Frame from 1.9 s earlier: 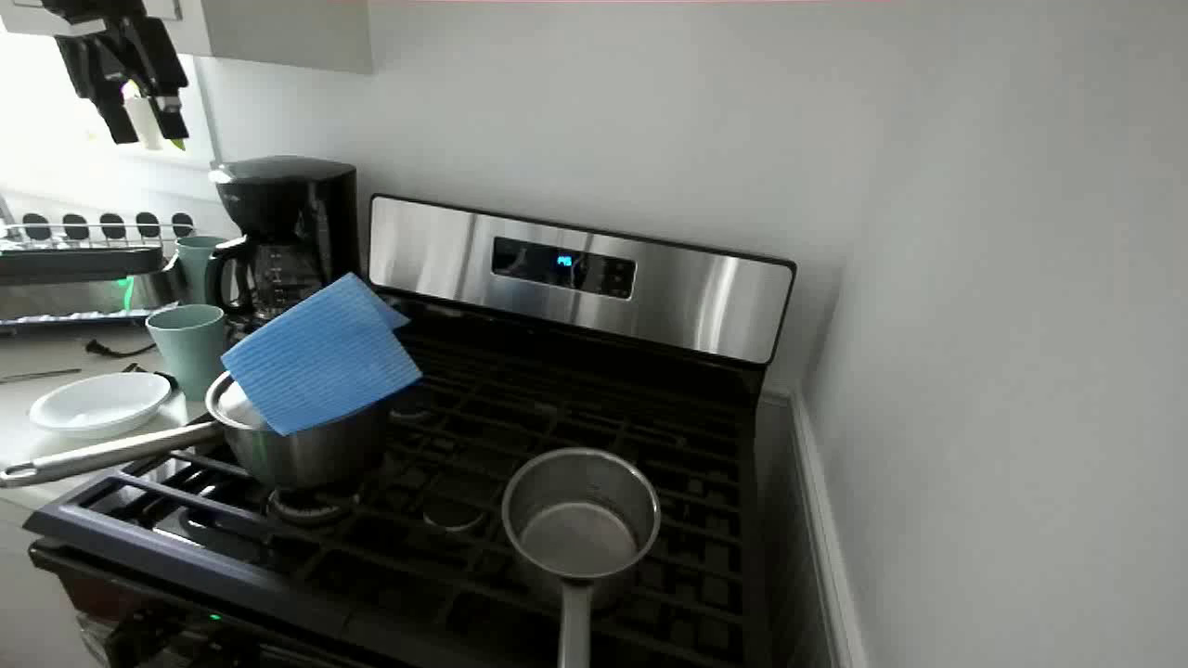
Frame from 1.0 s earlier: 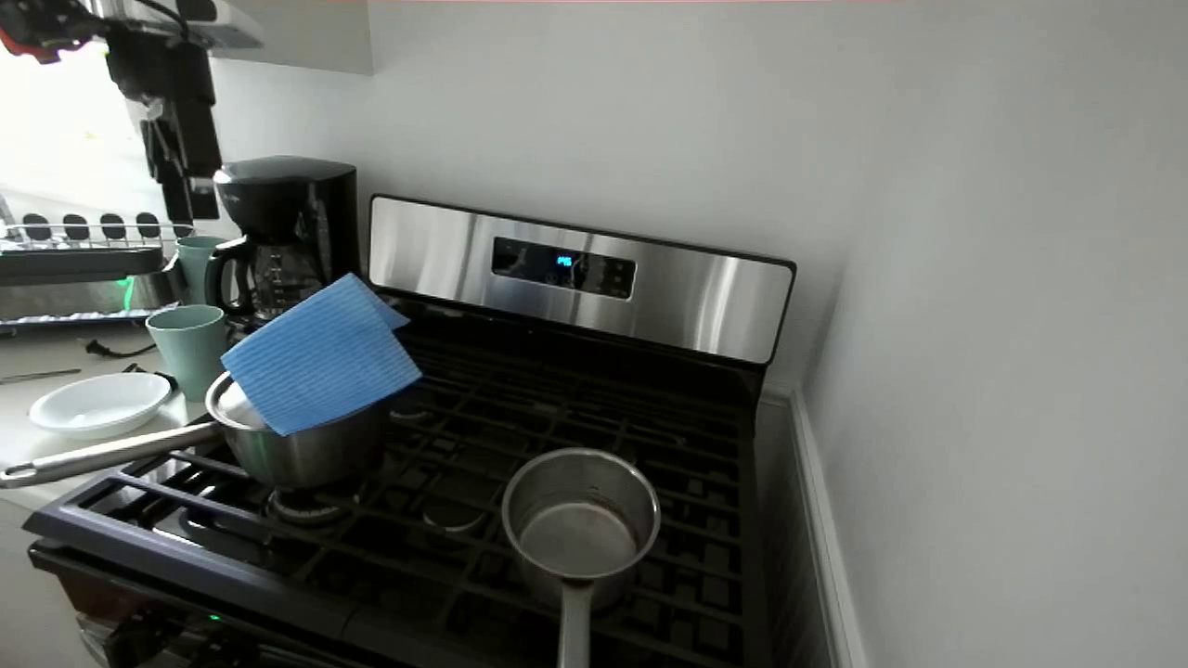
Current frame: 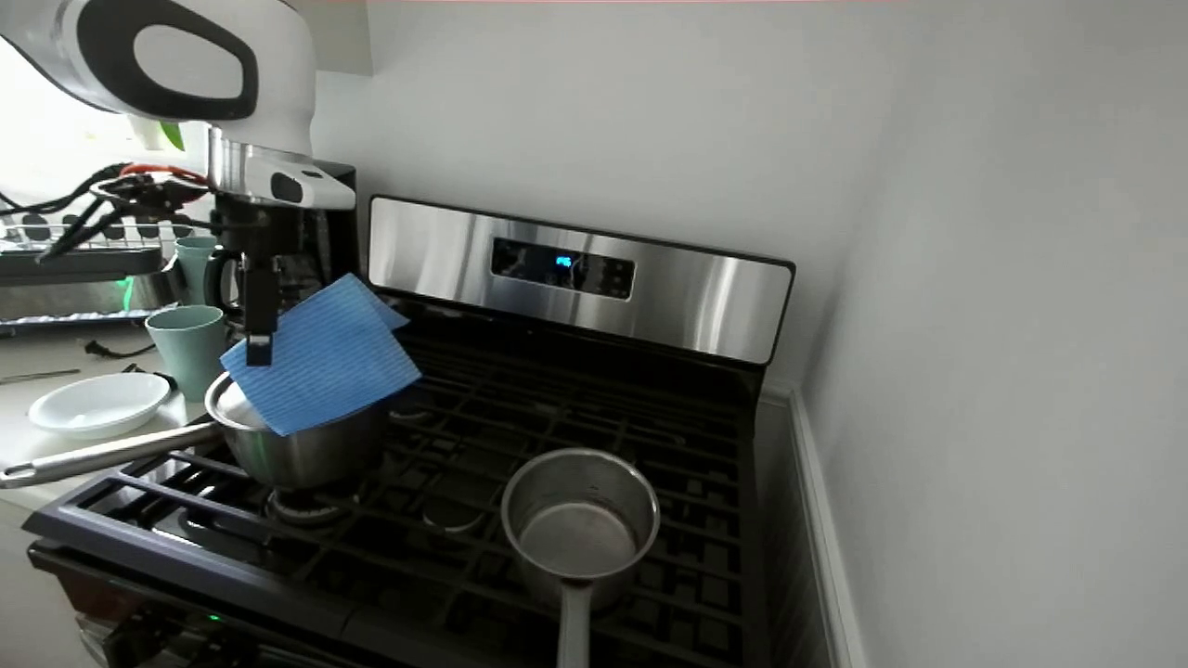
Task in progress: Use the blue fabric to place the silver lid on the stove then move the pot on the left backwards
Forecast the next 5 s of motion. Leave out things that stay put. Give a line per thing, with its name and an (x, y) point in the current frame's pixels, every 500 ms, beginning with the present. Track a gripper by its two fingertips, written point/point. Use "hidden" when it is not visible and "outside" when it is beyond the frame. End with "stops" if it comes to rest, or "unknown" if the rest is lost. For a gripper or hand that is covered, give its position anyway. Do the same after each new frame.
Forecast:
blue cloth: (321, 354) (325, 352) (329, 346) (335, 329) (345, 303) (351, 290) (415, 295) (477, 313) (515, 357) (527, 390) (529, 407)
silver lid: (293, 392) (294, 389) (296, 385) (299, 372) (307, 348) (312, 337) (380, 336) (447, 347) (486, 384) (496, 412) (498, 426)
gripper: (261, 363)/(259, 338) (296, 375)/(294, 347) (304, 372)/(304, 361) (307, 363)/(307, 360) (322, 325)/(321, 322) (326, 322)/(326, 319) (388, 316)/(388, 313) (457, 332)/(458, 329) (493, 372)/(494, 368) (502, 406)/(503, 402) (504, 418)/(505, 414)

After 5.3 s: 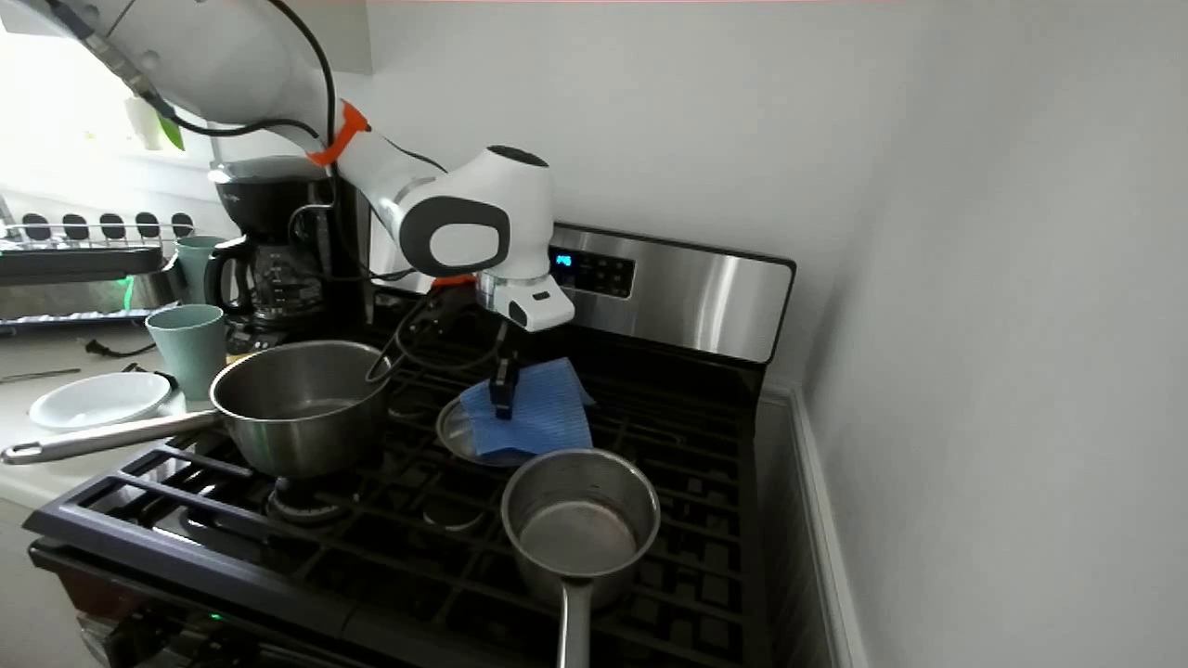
large steel saucepan: (282, 414) (282, 414) (282, 414) (282, 414) (282, 414) (282, 414) (287, 412) (294, 409) (299, 404) (305, 398) (316, 390)
gripper: (505, 420)/(508, 408) (504, 411)/(513, 381) (471, 379)/(486, 348) (387, 358)/(409, 335) (340, 365)/(367, 341) (341, 368)/(370, 342) (356, 380)/(374, 362) (364, 372)/(367, 369) (366, 368)/(369, 366) (374, 364)/(377, 362) (382, 358)/(385, 357)

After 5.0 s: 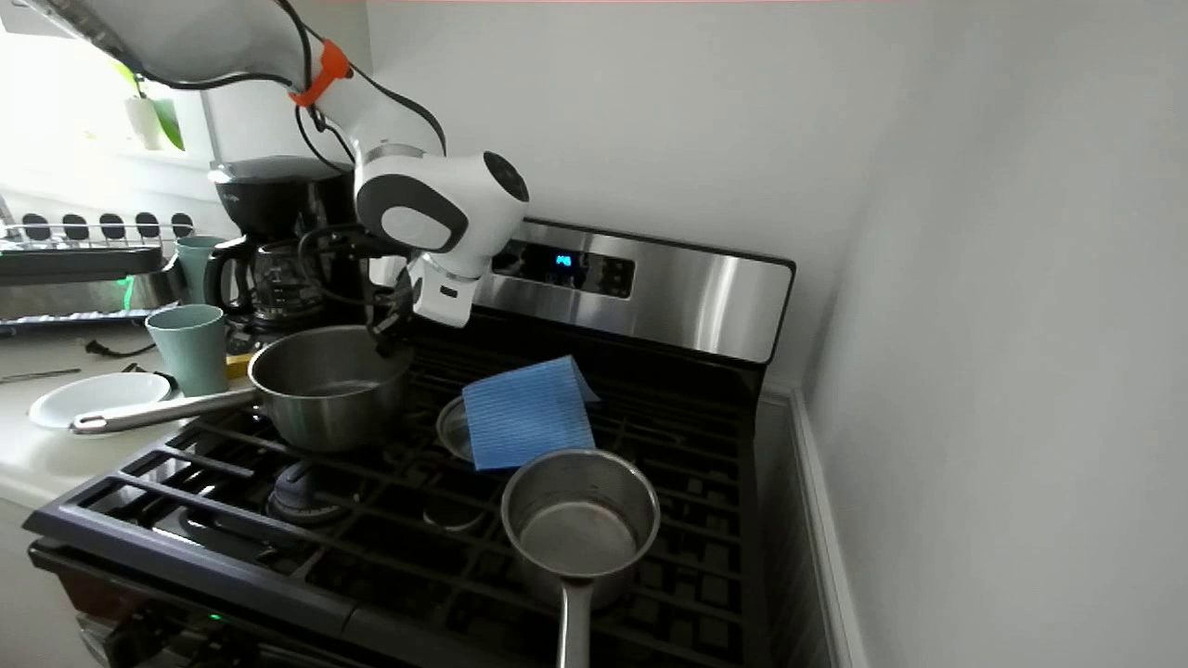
large steel saucepan: (316, 390) (327, 382) (338, 374) (348, 368) (357, 366) (363, 365) stops
gripper: (382, 358)/(385, 357) (392, 353)/(396, 352) (397, 344)/(400, 343) (409, 338)/(412, 337) (421, 342)/(424, 340) (428, 344)/(431, 343) (430, 343)/(433, 342) (430, 342)/(447, 334) (430, 320)/(466, 302) (430, 297)/(458, 275) (427, 261)/(437, 244)

